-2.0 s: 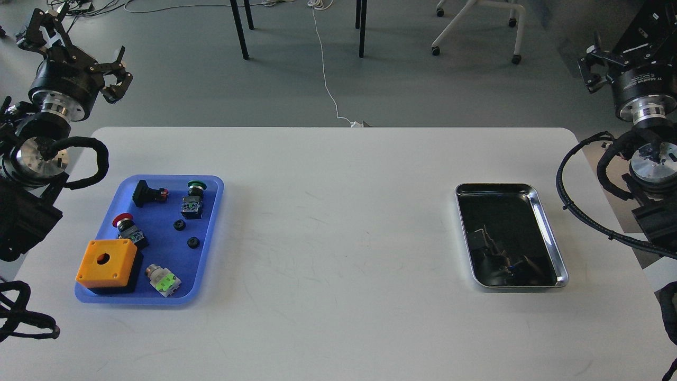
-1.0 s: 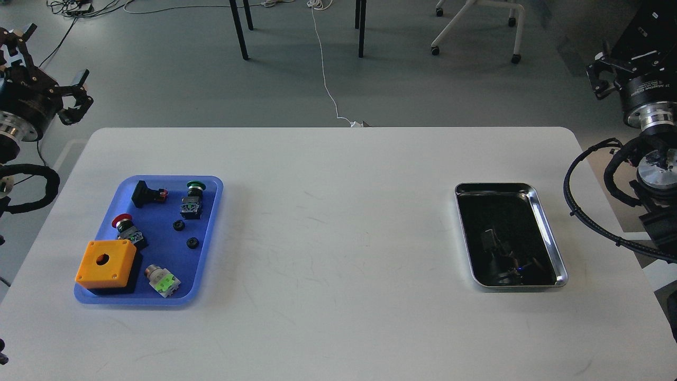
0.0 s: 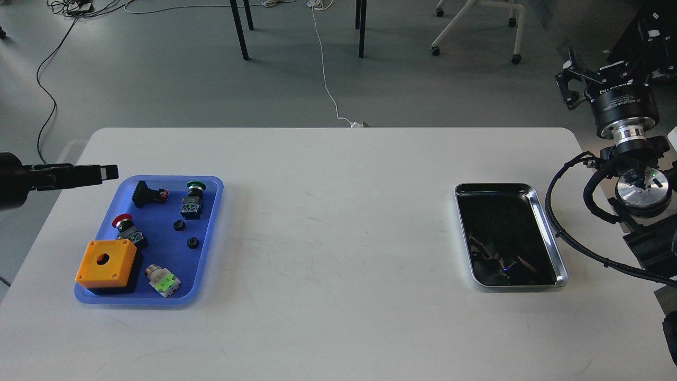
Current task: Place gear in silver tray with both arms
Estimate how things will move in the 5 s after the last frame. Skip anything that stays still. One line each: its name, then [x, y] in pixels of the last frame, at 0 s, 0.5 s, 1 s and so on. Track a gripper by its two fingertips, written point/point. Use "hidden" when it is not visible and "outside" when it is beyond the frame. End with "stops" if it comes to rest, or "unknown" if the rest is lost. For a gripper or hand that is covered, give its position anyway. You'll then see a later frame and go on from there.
small black gear: [180, 225] [180, 225] [180, 225] [180, 225] [180, 225] [180, 225] [180, 225] [175, 220] [157, 197] [153, 156] [163, 122]
robot's left gripper: [112, 167]/[77, 171] [167, 217]/[142, 200] [182, 221]/[163, 209] [186, 228]/[167, 218] [186, 228]/[167, 218] [188, 227]/[170, 219] [184, 226]/[174, 221] [178, 221]/[170, 217] [155, 202]/[147, 199] [152, 155]/[143, 151] [154, 125]/[145, 120]
robot's right gripper: [637, 22]/[574, 46] [670, 33]/[603, 56] outside/[614, 65] outside/[633, 57] outside/[637, 57] outside/[643, 53] outside/[650, 51] outside/[651, 48] outside/[656, 42] outside/[655, 37] outside/[657, 31]

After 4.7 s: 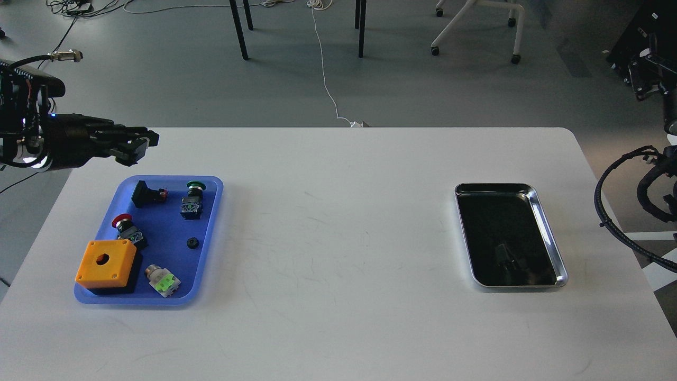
small black gear: [152, 138] [174, 106] [254, 99] [364, 148] [391, 205] [373, 230] hidden hidden [353, 228] stops
robot's left gripper: [155, 139]/[146, 135] [160, 104]/[150, 99] [250, 92]/[242, 86] [371, 147]/[364, 139] [397, 200]/[390, 193] [376, 227]/[370, 219] [359, 239]/[342, 221] [389, 228]/[362, 202] [320, 27]/[301, 63] outside/[133, 27] [40, 15]/[99, 49]
robot's right gripper: outside/[656, 33] outside/[657, 27] outside/[655, 26] outside/[670, 30] outside/[675, 32] outside/[676, 35] outside outside outside/[647, 27] outside [338, 110]/[372, 117]

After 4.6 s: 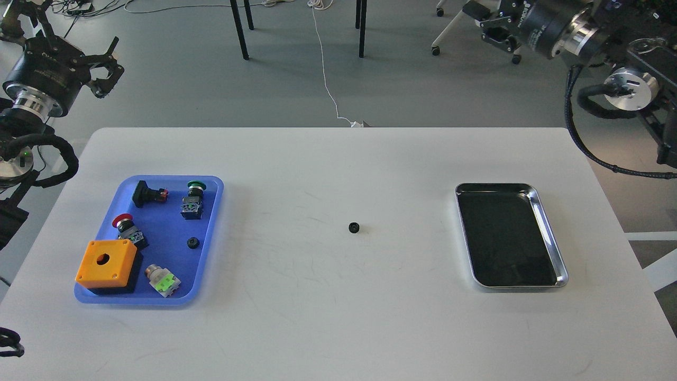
small black gear: [353, 228] [353, 228] [353, 228] [353, 228] [353, 228] [353, 228] [353, 228] [352, 228] [349, 222] [337, 200] [364, 189]
robot's left gripper: outside/[114, 36] [35, 10]/[96, 46] [19, 1]/[83, 38] outside/[73, 36] outside/[64, 35] outside/[53, 32] outside/[53, 32] outside/[51, 30] outside/[48, 29] outside/[30, 24] outside/[32, 25]
robot's right gripper: outside [335, 147]/[368, 144] [346, 218]/[372, 206] [347, 217]/[372, 204] [350, 233]/[370, 208] [341, 243]/[359, 221] [342, 246]/[356, 228] [351, 237]/[357, 230] [351, 232]/[355, 226] [341, 201]/[345, 195] [352, 201]/[356, 195]

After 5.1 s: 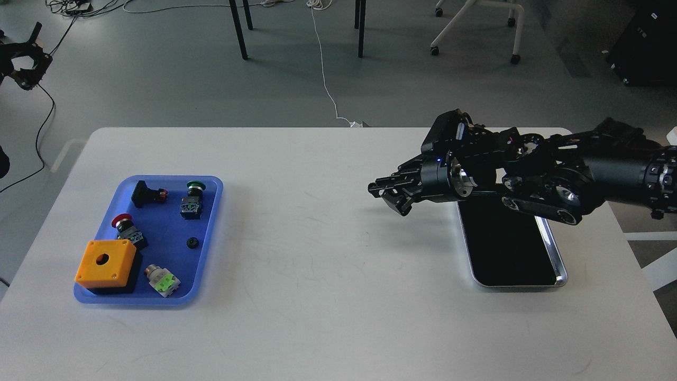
small black gear: [373, 187] [427, 203] [480, 219] [498, 224] stops
robot's left gripper: outside/[32, 25] outside/[34, 25] outside/[46, 30] outside/[47, 30] outside/[47, 32] outside/[51, 59] [65, 24]/[90, 75] [201, 105]/[179, 124] [211, 236]/[192, 209] [202, 241]/[187, 216] [196, 241]/[182, 217]
robot's right gripper: [374, 194]/[378, 188] [476, 183]/[481, 178] [504, 217]/[511, 212] [495, 233]/[512, 217] [486, 168]/[516, 147] [480, 48]/[506, 60] [517, 3]/[506, 45] [605, 23]/[554, 56] [608, 22]/[553, 53] stops

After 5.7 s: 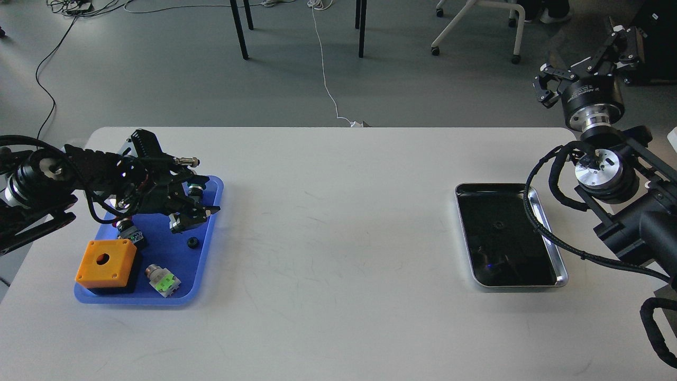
small black gear: [194, 242] [194, 242] [194, 242] [194, 242] [194, 242] [194, 242] [190, 239] [183, 232] [255, 219] [356, 218] [377, 235]
robot's left gripper: [219, 211]/[209, 184] [208, 226]/[204, 197] [194, 249]/[191, 221] [195, 254]/[193, 231] [198, 250]/[196, 234] [193, 247]/[192, 236] [191, 245]/[190, 235] [184, 237]/[183, 229] [235, 177]/[234, 168] [358, 222]/[360, 213] [401, 251]/[402, 242]
robot's right gripper: [605, 19]/[550, 49] [610, 15]/[553, 44] [610, 14]/[553, 43] [611, 13]/[554, 43] [612, 13]/[554, 43] [611, 13]/[554, 42] [611, 12]/[553, 41] [612, 9]/[554, 39] [619, 5]/[560, 36] [660, 26]/[598, 60] outside/[637, 125]

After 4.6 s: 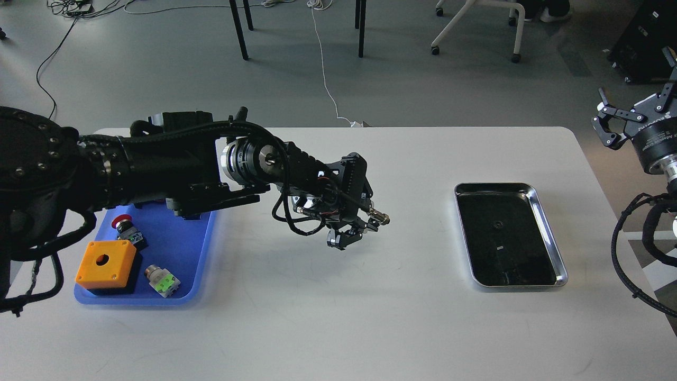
small black gear: [371, 225] [379, 239] [386, 252] [389, 257] [392, 260] [392, 260] [392, 260] [392, 260] hidden hidden hidden
robot's left gripper: [371, 228]/[373, 219] [403, 256]/[403, 246] [387, 256]/[386, 247] [388, 264]/[388, 247] [426, 230]/[410, 192] [351, 46]/[330, 71] outside/[183, 12] outside/[153, 16] outside/[131, 14] outside/[124, 14] outside/[122, 20]
robot's right gripper: [664, 48]/[604, 84] outside/[638, 131] outside/[638, 130] outside/[637, 126] outside/[641, 108] outside/[607, 45] [436, 25]/[447, 64] [327, 200]/[359, 181] [370, 258]/[395, 232] [385, 269]/[404, 246] [384, 266]/[398, 249]

